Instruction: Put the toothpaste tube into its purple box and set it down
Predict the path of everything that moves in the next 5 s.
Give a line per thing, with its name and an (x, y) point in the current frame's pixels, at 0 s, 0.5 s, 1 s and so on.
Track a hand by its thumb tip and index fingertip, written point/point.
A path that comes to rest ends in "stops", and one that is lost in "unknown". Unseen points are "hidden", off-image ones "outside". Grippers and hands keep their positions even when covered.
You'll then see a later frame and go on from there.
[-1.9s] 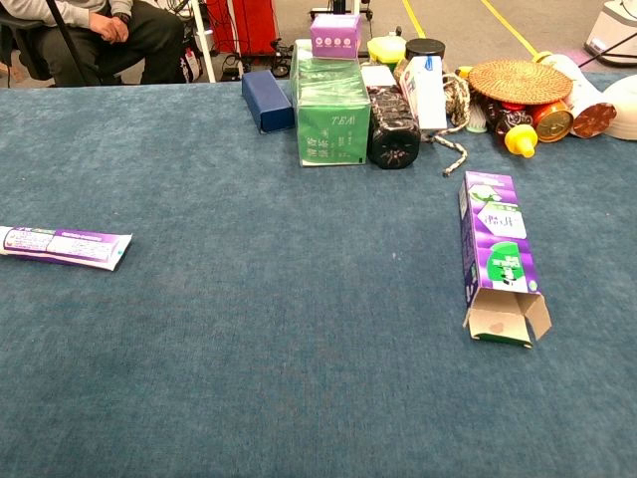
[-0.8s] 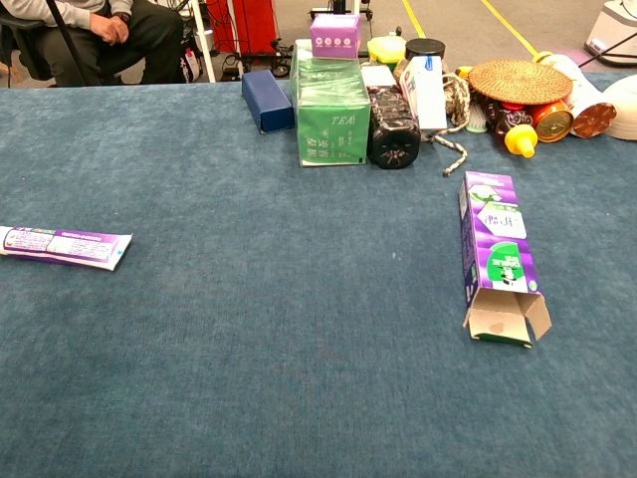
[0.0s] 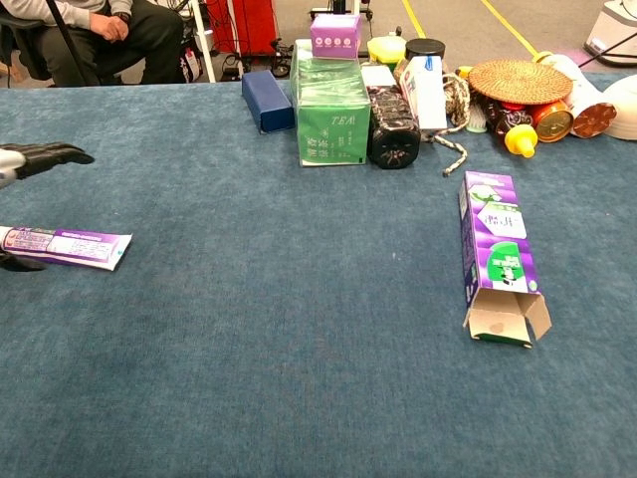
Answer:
purple and white toothpaste tube: (54, 246) (54, 246) (50, 247) (49, 246) (49, 246) (55, 251) (65, 252) stops
left robot hand: (46, 267)/(95, 160) (99, 263)/(148, 162) (104, 239)/(146, 142) (65, 215)/(105, 116) (11, 238)/(42, 138) (18, 259)/(70, 157) (58, 275)/(123, 173) (37, 271)/(109, 172) (38, 275)/(114, 190) (50, 267)/(103, 212) (56, 259)/(84, 228)

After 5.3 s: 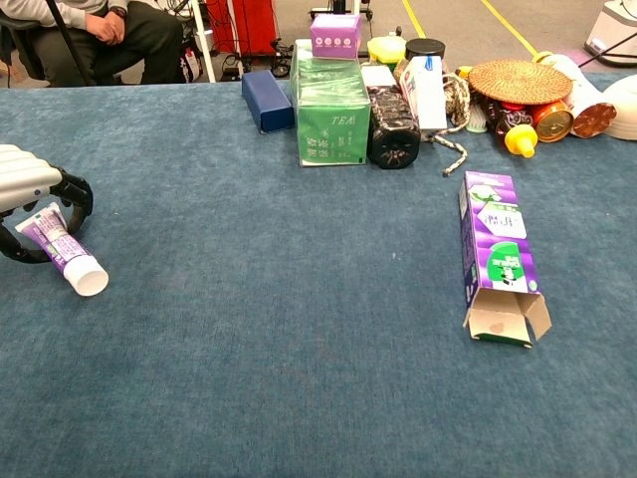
purple and white toothpaste tube: (64, 250) (54, 216) (18, 162) hidden hidden hidden hidden hidden hidden hidden (9, 71)
long purple toothpaste box: (499, 251) (499, 251) (499, 251) (499, 251) (499, 251) (473, 242) (437, 225) (440, 220) (440, 220) (445, 221) (435, 183)
left robot hand: (54, 256)/(71, 232) (47, 229)/(49, 204) (16, 177)/(14, 150) outside outside outside outside outside outside outside outside
right robot hand: outside outside outside (630, 240)/(571, 148) (582, 287)/(474, 199) (495, 289)/(398, 202) (442, 250)/(359, 162) (474, 235)/(387, 160) (497, 248)/(411, 180) (466, 241)/(429, 197) (447, 208)/(416, 155)

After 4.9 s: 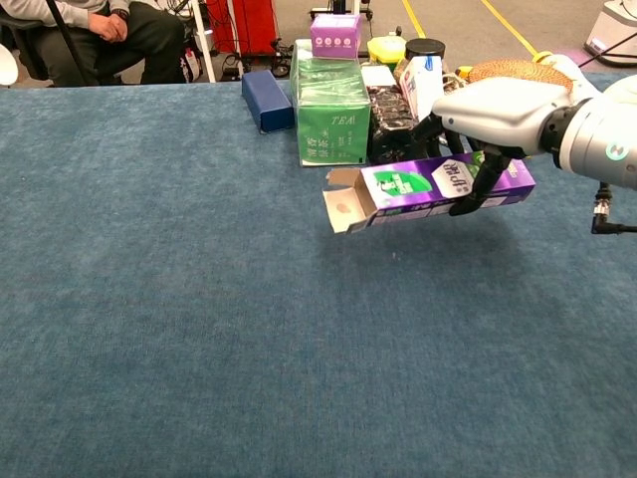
purple and white toothpaste tube: (2, 67) (35, 90) (149, 110) (194, 114) (193, 122) (199, 122) (209, 113) (211, 107) (213, 98) (221, 92) (228, 83)
long purple toothpaste box: (436, 187) (433, 165) (412, 158) (381, 162) (375, 148) (371, 144) (384, 139) (383, 142) (380, 143) (369, 143) (356, 121)
left robot hand: outside (24, 107)/(27, 74) (143, 124)/(147, 95) (190, 126)/(195, 97) (189, 136)/(194, 107) (197, 136)/(202, 107) (206, 126)/(212, 96) (214, 120)/(220, 92) (215, 107)/(219, 82) (224, 105)/(224, 80) (227, 98)/(231, 70)
right robot hand: (449, 212)/(416, 159) (439, 193)/(418, 137) (418, 189)/(403, 129) (388, 194)/(375, 132) (383, 180)/(372, 119) (378, 176)/(368, 115) (387, 170)/(382, 110) (385, 173)/(380, 114) (382, 173)/(378, 115) (371, 171)/(369, 113) (355, 149)/(361, 91)

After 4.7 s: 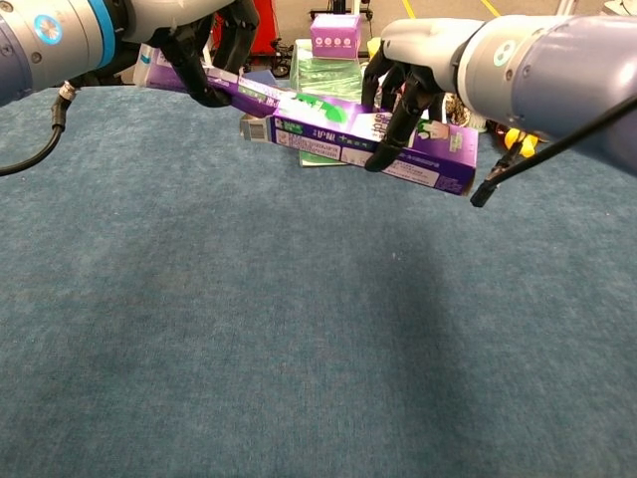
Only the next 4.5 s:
purple and white toothpaste tube: (227, 88) (229, 81) (244, 48) hidden hidden hidden hidden hidden hidden hidden
long purple toothpaste box: (364, 138) (350, 110) (342, 97) (366, 92) (408, 92) (485, 141) (501, 204) (492, 234) stops
left robot hand: (230, 101)/(229, 77) (225, 96)/(232, 66) (225, 48)/(256, 28) (103, 56)/(124, 18) (5, 62)/(18, 10) outside outside outside outside outside
right robot hand: (365, 167)/(366, 110) (347, 137)/(357, 79) (339, 123)/(347, 64) (364, 117)/(372, 60) (407, 117)/(412, 62) (484, 165)/(476, 113) (505, 223)/(471, 157) (521, 233)/(457, 144) (557, 202)/(483, 108) outside

